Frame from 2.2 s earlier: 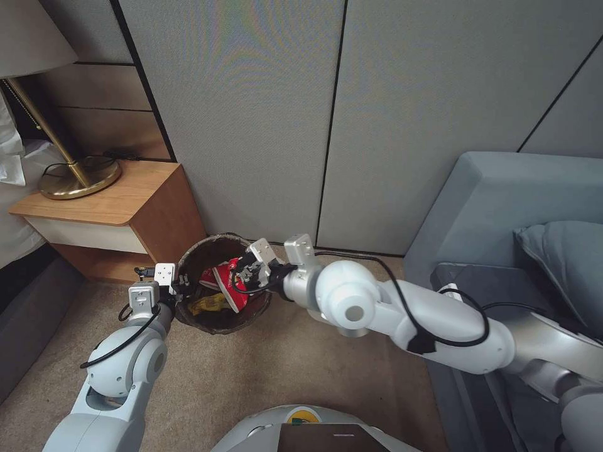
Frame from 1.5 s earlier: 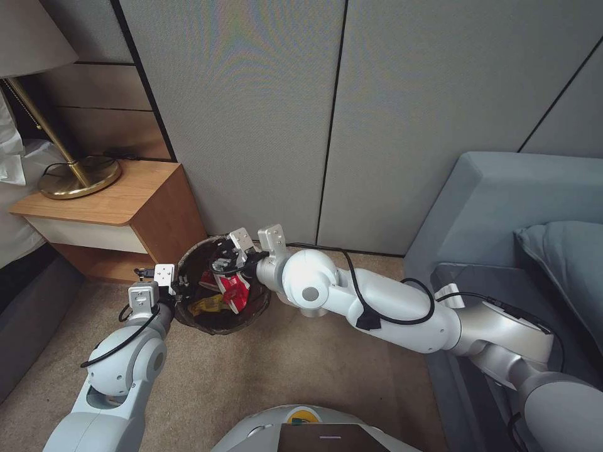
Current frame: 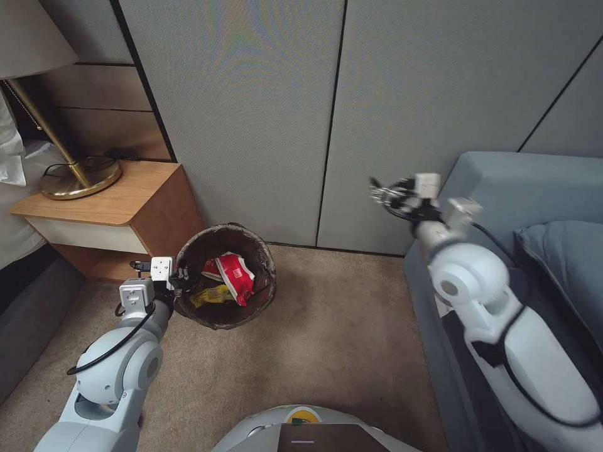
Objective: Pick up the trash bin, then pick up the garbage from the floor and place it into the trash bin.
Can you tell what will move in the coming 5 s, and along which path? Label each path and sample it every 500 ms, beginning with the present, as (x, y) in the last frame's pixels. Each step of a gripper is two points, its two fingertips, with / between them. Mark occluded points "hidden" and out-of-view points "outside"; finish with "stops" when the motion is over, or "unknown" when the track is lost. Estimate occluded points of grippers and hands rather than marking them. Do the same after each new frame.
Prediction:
dark round trash bin: (225, 276) (226, 277) (227, 278) (224, 279) (220, 279) (214, 279) (211, 280) (215, 281) stops
crumpled white tissue: hidden hidden hidden hidden hidden (269, 298) (289, 296) (313, 297) stops
brown paper bag: hidden hidden hidden hidden (132, 395) (151, 370) (177, 346) (203, 332) stops
red and white wrapper: (231, 277) (232, 278) (233, 279) (230, 280) (227, 280) (221, 280) (218, 281) (222, 282) stops
yellow wrapper: (211, 297) (212, 298) (214, 299) (212, 300) (208, 300) (202, 301) (200, 301) (204, 302) stops
robot's left gripper: (186, 257)/(186, 257) (188, 258)/(188, 258) (187, 261)/(187, 261) (184, 261)/(184, 261) (179, 263)/(179, 263) (170, 263)/(170, 263) (168, 265)/(168, 265) (173, 265)/(173, 265) stops
robot's right gripper: (420, 175)/(379, 176) (492, 236)/(440, 228) (479, 244)/(430, 236) (480, 241)/(429, 234) (468, 250)/(419, 243) (455, 256)/(408, 250) (449, 258)/(403, 253) (448, 258)/(402, 252) (448, 259)/(402, 253) (412, 235)/(376, 235) (370, 235)/(342, 235)

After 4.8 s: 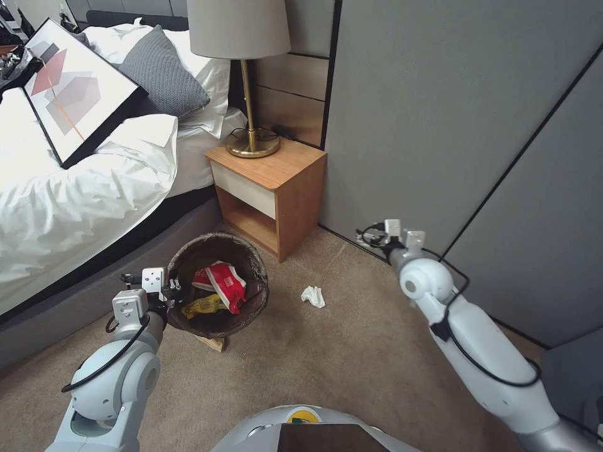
robot's right gripper: (386, 230)/(356, 229) (351, 248)/(324, 248) (332, 265)/(306, 267) (332, 281)/(306, 284) (333, 287)/(307, 290) (331, 294)/(306, 298) (329, 298)/(309, 302) (323, 292)/(316, 294) (318, 296)/(318, 296) (318, 293)/(318, 293) (321, 289)/(321, 289)

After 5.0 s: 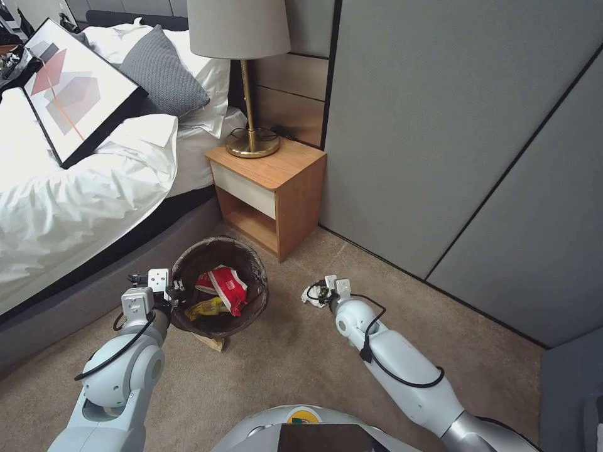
crumpled white tissue: (313, 297) (313, 297) (313, 297) (313, 297) (313, 297) (313, 297) (313, 297) (314, 297) (316, 297) (320, 291) (331, 272)
robot's right gripper: (321, 289)/(321, 289) (324, 289)/(315, 291) (329, 288)/(306, 292) (329, 289)/(303, 294) (328, 287)/(304, 293) (326, 292)/(302, 299) (326, 295)/(302, 302) (323, 295)/(309, 299) (317, 297)/(316, 298) (317, 294)/(317, 294) (337, 276)/(337, 276)

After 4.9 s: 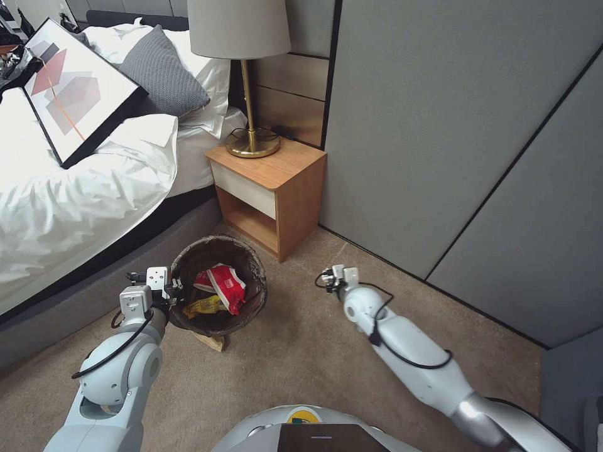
crumpled white tissue: (329, 277) (340, 250) (288, 216) (231, 211) (198, 252) (213, 279) (207, 278) (203, 267) (221, 291) (228, 296) (232, 291)
robot's right gripper: (331, 278)/(331, 278) (339, 255)/(339, 255) (306, 211)/(306, 211) (225, 211)/(225, 211) (195, 267)/(195, 267) (214, 287)/(214, 287) (204, 284)/(204, 284) (208, 267)/(194, 274) (220, 262)/(186, 279) (226, 254)/(189, 271) (317, 189)/(284, 195)

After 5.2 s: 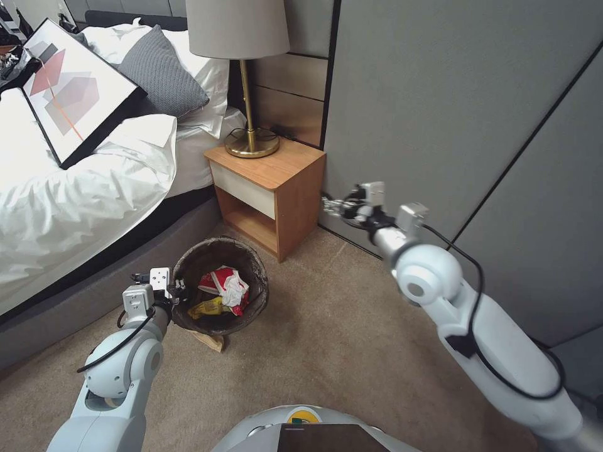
brown paper bag: (203, 332) (203, 332) (203, 332) (213, 327) (240, 316) (269, 307) (294, 303) (320, 305) (333, 307) stops
robot's right gripper: (359, 184)/(325, 189) (436, 221)/(394, 218) (433, 226)/(390, 225) (429, 229)/(387, 227) (429, 231)/(387, 229) (428, 231)/(387, 229) (428, 231)/(387, 229) (427, 232)/(386, 230) (426, 234)/(385, 233) (391, 225)/(358, 226) (342, 235)/(315, 236)

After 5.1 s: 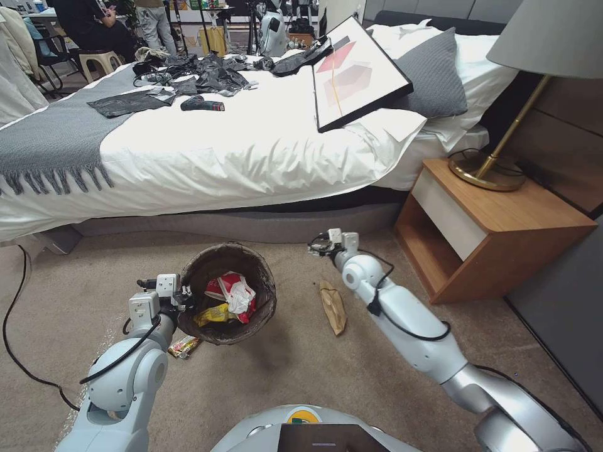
brown paper bag: (333, 307) (333, 307) (333, 307) (333, 307) (332, 307) (330, 305) (332, 302) (341, 280) (346, 240) (311, 218) (249, 222)
robot's right gripper: (334, 240)/(308, 242) (326, 259)/(300, 262) (333, 277)/(307, 281) (335, 294)/(310, 297) (339, 300)/(314, 303) (333, 302)/(322, 303) (329, 301)/(328, 301) (331, 287)/(331, 287) (351, 244)/(351, 244) (335, 219)/(335, 219) (263, 201)/(262, 201)

